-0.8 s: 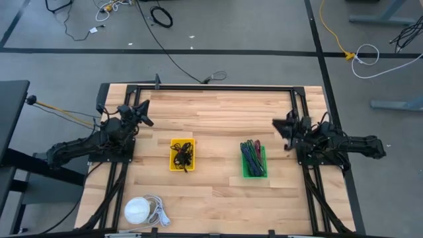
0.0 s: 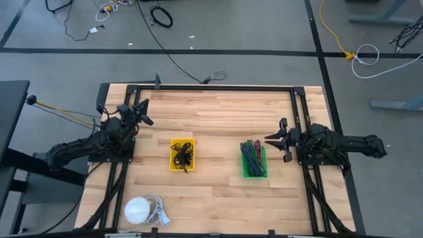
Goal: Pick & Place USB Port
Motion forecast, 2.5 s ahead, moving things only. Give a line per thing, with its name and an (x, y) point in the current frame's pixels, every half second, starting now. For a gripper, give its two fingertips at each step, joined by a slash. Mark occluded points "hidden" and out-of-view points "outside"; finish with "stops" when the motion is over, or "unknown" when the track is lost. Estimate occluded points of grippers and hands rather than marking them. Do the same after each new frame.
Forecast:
robot's left gripper: (148, 100)/(149, 100) (166, 126)/(166, 126) (167, 136)/(167, 137) stops

